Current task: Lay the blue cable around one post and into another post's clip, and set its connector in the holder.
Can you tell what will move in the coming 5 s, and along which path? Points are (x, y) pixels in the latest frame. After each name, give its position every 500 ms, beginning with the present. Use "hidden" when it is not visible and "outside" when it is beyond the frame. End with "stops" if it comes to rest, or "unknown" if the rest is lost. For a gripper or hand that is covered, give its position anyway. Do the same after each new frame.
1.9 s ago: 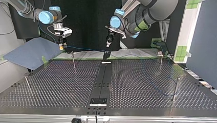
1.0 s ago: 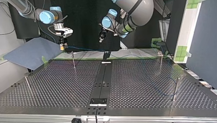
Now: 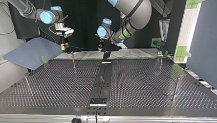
blue cable: (142, 61) (142, 61) (142, 61) (142, 61) (143, 61) (143, 61) (143, 61) (142, 62) (140, 62) (138, 62) (138, 62)
robot's left gripper: (99, 50) (101, 50) (104, 52) (104, 53) (103, 53) (103, 53) (102, 53) (101, 52) (95, 48) (92, 47) (93, 46)
robot's right gripper: (65, 47) (65, 47) (65, 47) (65, 47) (65, 47) (65, 47) (65, 47) (65, 47) (61, 46) (55, 41) (50, 40)

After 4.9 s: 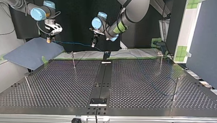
blue cable: (137, 62) (140, 62) (139, 62) (138, 62) (137, 63) (136, 63) (135, 63) (134, 63) (133, 63) (132, 64) (132, 64)
robot's left gripper: (93, 46) (94, 45) (93, 46) (93, 46) (93, 45) (91, 46) (89, 48) (88, 49) (86, 51) stops
robot's right gripper: (51, 40) (49, 40) (48, 43) (49, 45) (47, 45) (49, 45) (45, 45) (44, 45) (43, 46) (41, 45) (40, 44)

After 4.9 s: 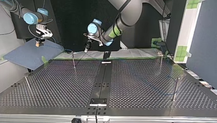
robot's right gripper: (40, 44) (40, 45) (41, 45) (43, 46) (44, 46) (45, 46) (46, 46) (46, 46) (46, 46) (44, 47) (42, 47)

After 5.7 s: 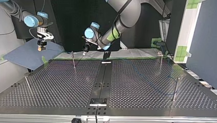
robot's left gripper: (84, 54) (82, 53) (81, 51) (85, 50) (83, 48) (81, 48) (82, 48) (82, 48) (84, 48) (86, 48) (91, 51)
robot's right gripper: (42, 49) (41, 50) (39, 51) (40, 51) (42, 52) (44, 52) (44, 52) (44, 51) (44, 51) (45, 52) (47, 52)

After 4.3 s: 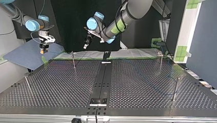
robot's left gripper: (85, 47) (88, 49) (95, 52) (98, 50) (102, 51) (106, 47) (111, 43) (116, 36) (120, 29) (121, 25) (121, 25)

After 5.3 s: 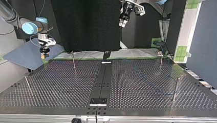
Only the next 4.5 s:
blue cable: (131, 64) (130, 65) (126, 66) (121, 68) (120, 67) (120, 67) (120, 67) (120, 67) (122, 67) (123, 68)
robot's right gripper: (45, 56) (45, 56) (40, 59) (24, 66) (22, 65) (21, 67) (19, 69) (22, 69) (29, 69) (29, 70)

